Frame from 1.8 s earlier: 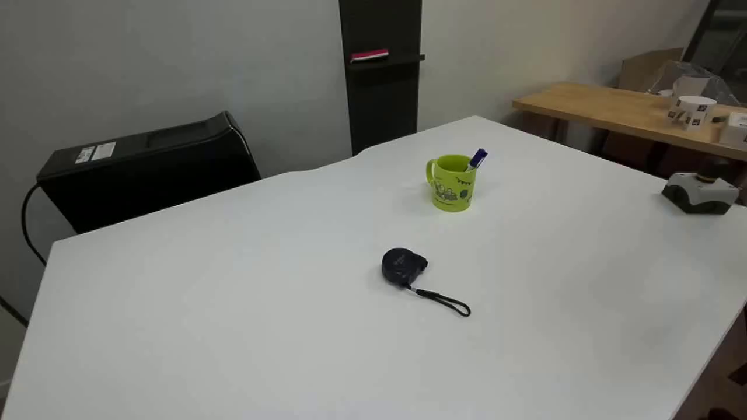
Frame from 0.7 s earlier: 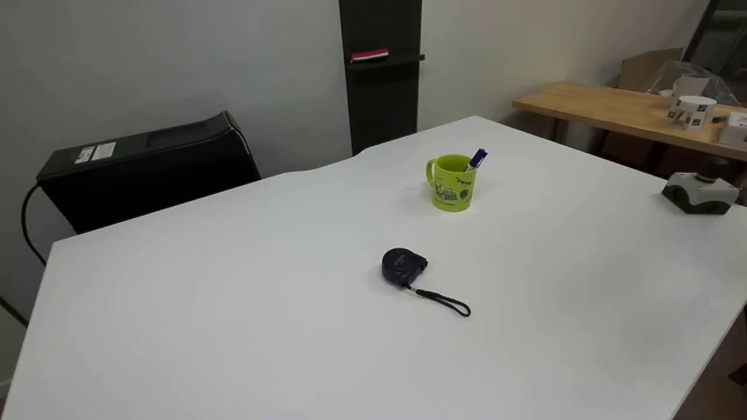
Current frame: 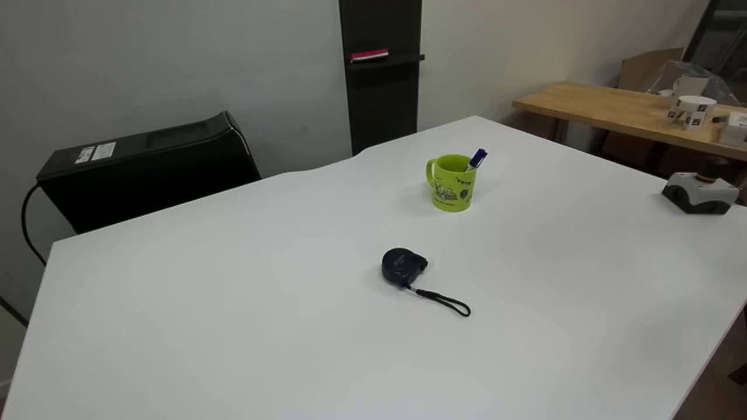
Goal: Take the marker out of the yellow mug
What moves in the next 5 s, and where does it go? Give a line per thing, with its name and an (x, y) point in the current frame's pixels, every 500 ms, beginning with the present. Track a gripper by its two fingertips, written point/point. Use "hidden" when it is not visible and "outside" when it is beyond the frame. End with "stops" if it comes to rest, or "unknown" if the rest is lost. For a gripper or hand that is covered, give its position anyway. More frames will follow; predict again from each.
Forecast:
gripper: outside outside outside outside outside outside/(691, 10) (627, 32)/(639, 52) (586, 52)/(592, 71) (544, 66)/(549, 84) (518, 83)/(519, 100) (503, 97)/(502, 115)

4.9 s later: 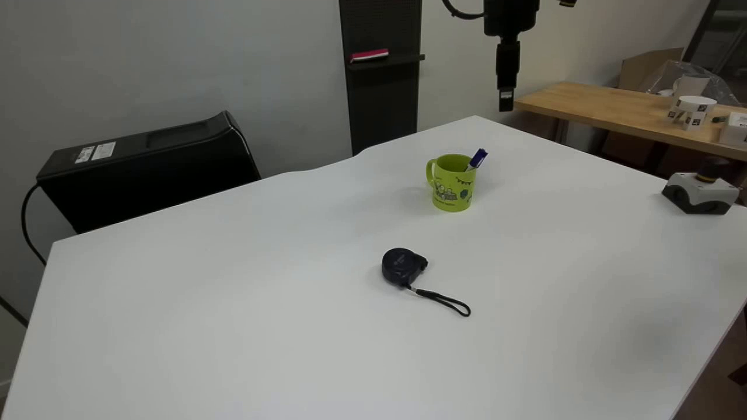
gripper: (507, 93)/(505, 111) (501, 103)/(497, 121) (501, 103)/(497, 121) (502, 108)/(497, 127) (506, 133)/(498, 152) (507, 142)/(497, 163) (501, 143)/(488, 164) (495, 143)/(480, 165) (491, 144)/(477, 165) (486, 158)/(480, 168) (486, 164)/(484, 168)

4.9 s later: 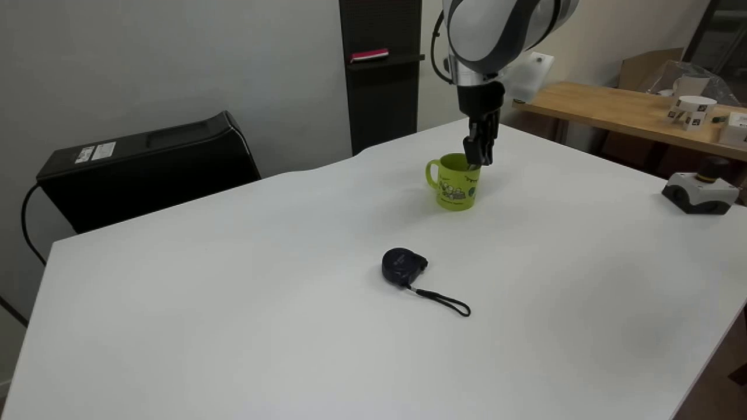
white marker with blue cap: (466, 173) (462, 156) (459, 140) (455, 132) (451, 125) (430, 160) (410, 196) (400, 198) (391, 199) (401, 207) (409, 218)
gripper: (486, 164)/(484, 168) (485, 154)/(483, 157) (479, 125)/(477, 129) (483, 105)/(481, 108) (471, 110)/(469, 112) (448, 150)/(446, 153) (428, 182)/(427, 185) (410, 192)/(409, 197) (413, 202)/(412, 207) (422, 212)/(422, 216) (432, 221)/(431, 229)

